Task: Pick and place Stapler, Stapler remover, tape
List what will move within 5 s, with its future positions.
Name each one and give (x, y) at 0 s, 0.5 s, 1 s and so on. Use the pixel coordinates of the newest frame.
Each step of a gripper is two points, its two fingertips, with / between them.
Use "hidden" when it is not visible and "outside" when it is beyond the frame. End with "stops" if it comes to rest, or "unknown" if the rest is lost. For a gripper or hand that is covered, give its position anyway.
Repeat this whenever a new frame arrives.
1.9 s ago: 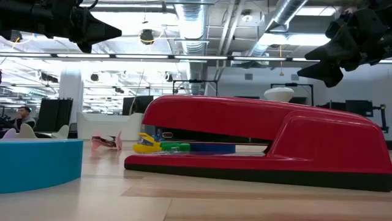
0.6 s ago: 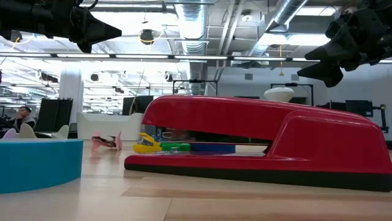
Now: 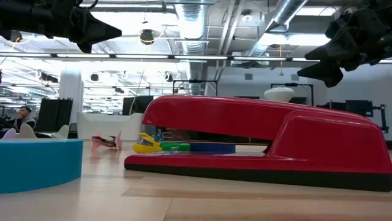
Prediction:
robot's left gripper: (122, 34)/(122, 33) (122, 33)/(122, 32) (122, 32)/(122, 32) (122, 31)/(122, 31) (122, 31)/(122, 31) (122, 30)/(122, 30) (122, 29)/(122, 29) (122, 29)/(122, 28) (122, 28)/(122, 28) (122, 26)/(122, 26) (135, 26)/(135, 26)
robot's right gripper: (304, 59)/(298, 74) (304, 59)/(298, 74) (304, 59)/(298, 74) (304, 59)/(298, 75) (304, 60)/(297, 74) (304, 59)/(297, 74) (303, 58)/(297, 73) (303, 58)/(297, 73) (304, 60)/(297, 75) (299, 58)/(295, 71) (303, 31)/(293, 47)

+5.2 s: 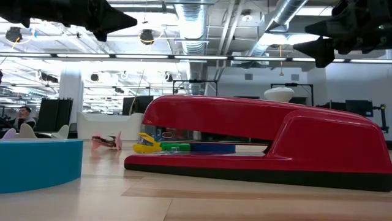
robot's left gripper: (137, 22)/(137, 22) (137, 22)/(137, 22) (156, 45)/(156, 45) (131, 63)/(131, 63) (124, 88)/(124, 88) (116, 95)/(116, 95) (106, 103)/(109, 103) (81, 117)/(95, 118) (83, 136)/(96, 137) (91, 137)/(103, 137) (94, 136)/(105, 136)
robot's right gripper: (304, 31)/(293, 47) (299, 35)/(292, 52) (292, 51)/(288, 65) (290, 55)/(289, 67) (292, 68)/(292, 78) (296, 87)/(300, 93) (297, 92)/(302, 97) stops

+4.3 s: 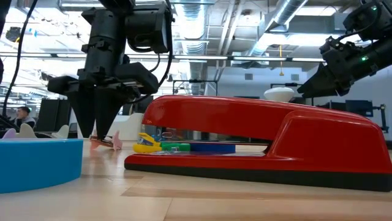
pink staple remover: (105, 142) (106, 142) (106, 141) (108, 142) (114, 136) (137, 88) (133, 71) (122, 107) hidden hidden hidden
robot's left gripper: (87, 137)/(99, 137) (96, 137)/(107, 137) (93, 136)/(104, 136) (98, 136)/(99, 136) (103, 134)/(103, 134) (134, 82)/(134, 82) (127, 70)/(127, 70) (118, 103)/(118, 103) (114, 121)/(114, 121) (116, 124)/(117, 125) (124, 120)/(125, 121)

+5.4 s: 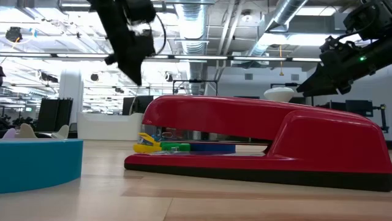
robot's left gripper: (140, 85)/(140, 85) (145, 54)/(146, 54) (161, 30)/(161, 30) (196, 67)/(196, 67) (205, 71)/(207, 66) (214, 97)/(215, 96) (212, 109)/(214, 107) (176, 69)/(177, 68) (127, 87)/(127, 87) (117, 74)/(116, 74) (117, 73)/(116, 73)
robot's right gripper: (297, 92)/(303, 96) (296, 88)/(300, 94) (294, 79)/(296, 89) (295, 78)/(296, 88) (295, 80)/(296, 89) (296, 82)/(297, 91) (297, 83)/(298, 92) (288, 75)/(289, 84) (255, 67)/(256, 71) (237, 89)/(243, 93) (209, 103)/(214, 106)

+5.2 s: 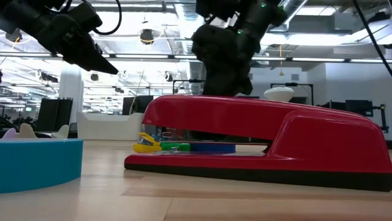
robot's right gripper: (201, 106)/(206, 111) (211, 109)/(223, 117) (210, 139)/(221, 144) (214, 144)/(216, 145) (212, 99)/(213, 100) (227, 88)/(229, 88) (230, 87)/(231, 87) (226, 113)/(227, 113) (222, 118)/(223, 118) (225, 121)/(229, 118) (218, 100)/(219, 99)

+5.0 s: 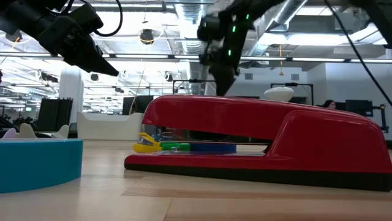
robot's left gripper: (118, 74)/(117, 74) (118, 73)/(118, 72) (123, 65)/(123, 65) (158, 68)/(158, 68) (147, 79)/(147, 79) (164, 76)/(164, 76) (154, 93)/(154, 93) (153, 100)/(161, 98) (150, 131)/(166, 125) (149, 137)/(162, 133) (154, 147)/(167, 143)
robot's right gripper: (218, 100)/(219, 99) (223, 55)/(223, 55) (256, 65)/(256, 65) (269, 85)/(269, 85) (266, 75)/(266, 75) (268, 80)/(268, 80) stops

